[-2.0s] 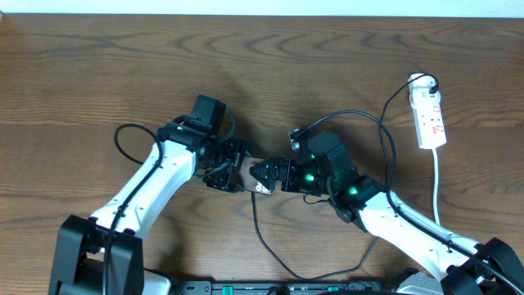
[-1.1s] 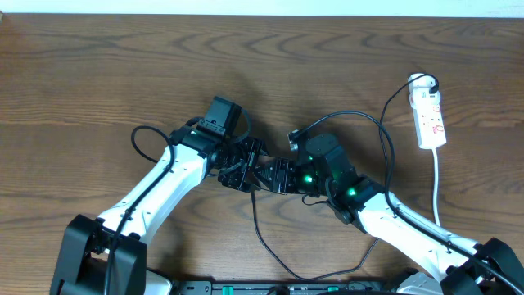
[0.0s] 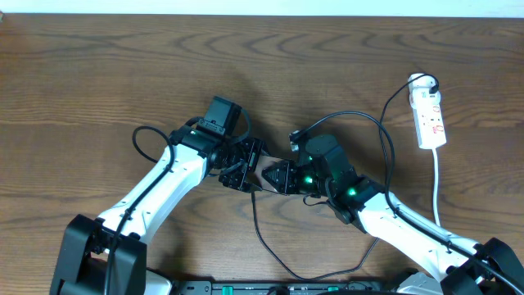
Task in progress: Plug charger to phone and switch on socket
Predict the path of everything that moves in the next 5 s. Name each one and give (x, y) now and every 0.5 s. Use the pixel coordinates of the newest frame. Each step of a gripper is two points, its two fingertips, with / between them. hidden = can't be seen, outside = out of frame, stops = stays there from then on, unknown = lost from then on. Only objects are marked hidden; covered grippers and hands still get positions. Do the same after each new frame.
Galaxy smartphone: (268, 175) (269, 176) (269, 177) (275, 146) (282, 115) (279, 97) (264, 100) stops
robot's left gripper: (261, 185)/(269, 157) (262, 184)/(270, 157) (262, 188)/(273, 153) (245, 167)/(257, 134) (237, 94)/(243, 67) (234, 77)/(237, 49) (244, 84)/(247, 56) (258, 89)/(266, 66) (257, 85)/(266, 62) (257, 80)/(263, 65) (259, 76)/(261, 70)
robot's right gripper: (263, 173)/(268, 173) (266, 174)/(266, 174) (266, 176)/(266, 176) (280, 157)/(281, 158) (287, 114)/(287, 114) (289, 94)/(289, 94) (271, 101)/(271, 101) (266, 104)/(266, 105) stops

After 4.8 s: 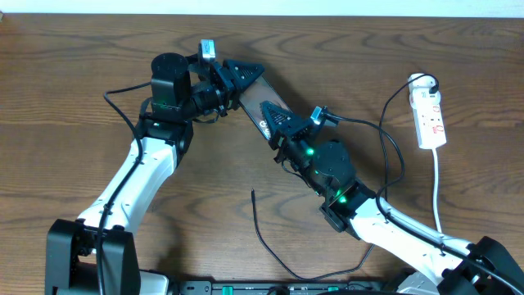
Galaxy smartphone: (264, 104) (264, 103) (263, 102) (248, 99) (190, 100) (160, 110) (160, 110) (162, 116) (161, 115) (161, 114) (147, 114)
robot's left gripper: (258, 78)/(262, 67) (259, 74)/(260, 73) (260, 74)/(260, 73) (248, 70)/(248, 69) (175, 72)/(175, 71) (158, 78)/(158, 78) (159, 79)/(159, 79) (162, 85)/(162, 86) (161, 84)/(161, 84) (161, 84)/(161, 84) (143, 84)/(143, 84)
robot's right gripper: (263, 106)/(263, 106) (263, 104)/(263, 105) (264, 102)/(262, 108) (267, 91)/(258, 118) (270, 91)/(276, 109) (264, 125)/(292, 138) (268, 198)/(305, 206) (264, 206)/(302, 211) (248, 196)/(286, 195) (244, 210)/(277, 206) (247, 204)/(267, 203)

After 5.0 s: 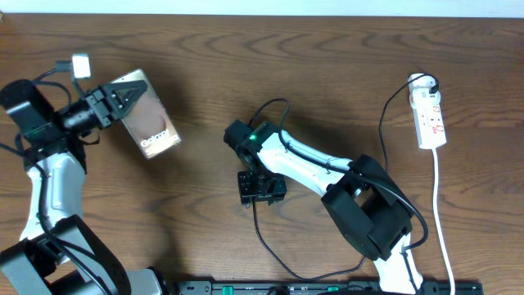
Galaxy smartphone: (147, 114) (142, 115) (142, 115) (143, 115) (144, 116) (146, 117) (159, 116) (166, 101) (167, 89) stops
black charger cable: (350, 199) (350, 199) (350, 199) (347, 197) (342, 193) (338, 190) (330, 183) (321, 173) (317, 166) (316, 163) (315, 162)
robot's left gripper: (143, 84)/(143, 84) (140, 85)/(140, 85) (140, 85)/(140, 85) (140, 85)/(140, 85) (140, 85)/(140, 85) (142, 87)/(142, 87) (166, 86)/(167, 86) (165, 70)/(165, 70) (161, 56)/(161, 56) stops
robot's right gripper: (247, 204)/(267, 203) (249, 202)/(260, 202) (250, 204)/(254, 204) (253, 203)/(253, 203) (231, 199)/(231, 199) (234, 188)/(234, 188) (214, 187)/(214, 187) (205, 162)/(205, 162) (198, 150)/(198, 150) (199, 144)/(199, 144) (198, 142)/(198, 142)

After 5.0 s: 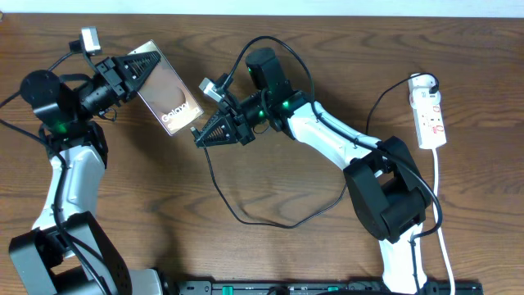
Galaxy smartphone: (165, 88) (165, 88) (169, 88) (169, 88) (168, 88) (166, 87) (166, 87) (165, 87) (163, 88) (152, 94) (142, 102)
black charger cable: (315, 162) (315, 162) (315, 162) (315, 162) (315, 162) (314, 161) (314, 161) (314, 161) (313, 161) (308, 162) (305, 164)
robot's left gripper: (157, 55)/(157, 55) (158, 55)/(158, 55) (163, 56)/(163, 55) (164, 57)/(164, 57) (163, 57)/(163, 56) (161, 56)/(161, 55) (161, 56)/(162, 56) (161, 57)/(161, 56) (160, 56)/(160, 56) (149, 62)/(149, 62) (133, 72)/(133, 72)
robot's right gripper: (198, 142)/(198, 142) (197, 141)/(197, 141) (197, 141)/(197, 141) (197, 141)/(197, 141) (196, 140)/(196, 140) (194, 137)/(194, 137) (192, 134)/(192, 134) (191, 134)/(191, 134) (191, 134)/(191, 134) (193, 136)/(189, 126) (219, 92)/(227, 97)

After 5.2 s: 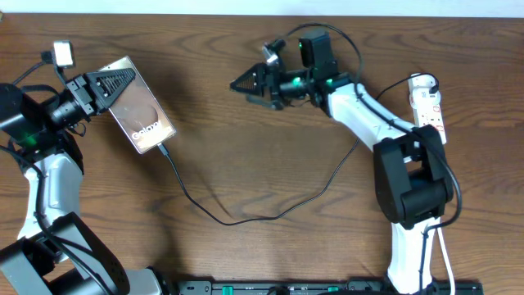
Galaxy smartphone: (138, 105) (152, 128) (165, 160) (168, 181) (168, 188) (168, 190) (168, 192) (169, 195) (171, 195) (172, 193) (174, 191)
black charger cable: (304, 165) (313, 176) (322, 189) (325, 196) (326, 198) stops
robot's left gripper: (133, 73)/(133, 73) (145, 96)/(145, 96) (162, 146)/(162, 145) (156, 165)/(156, 164) (155, 173)/(156, 171) (155, 175)/(159, 167) (154, 177)/(162, 162) (153, 183)/(163, 163) (151, 189)/(162, 167) (150, 192)/(162, 169) (147, 191)/(161, 165)
robot's right gripper: (233, 88)/(248, 100) (274, 93)/(308, 95) (326, 107)/(372, 108) (330, 108)/(376, 109) (329, 108)/(376, 109) (330, 109)/(376, 110) (330, 109)/(376, 110) stops

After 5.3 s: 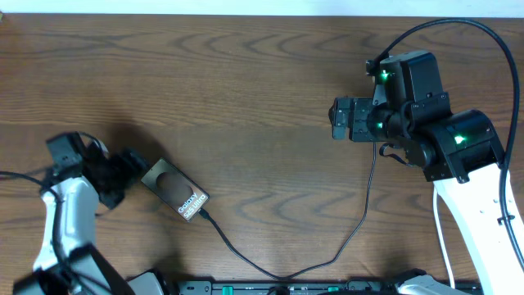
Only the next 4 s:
robot's left gripper: (123, 185)/(146, 159) (154, 112)/(194, 107) (196, 101)/(238, 107) stops
robot's right gripper: (333, 113)/(380, 113) (335, 116)/(383, 116) (335, 122)/(382, 123) (402, 92)/(438, 105) (414, 96)/(439, 105) (429, 90)/(462, 94) (416, 105)/(445, 110) (412, 104)/(440, 108) (411, 103)/(437, 108)

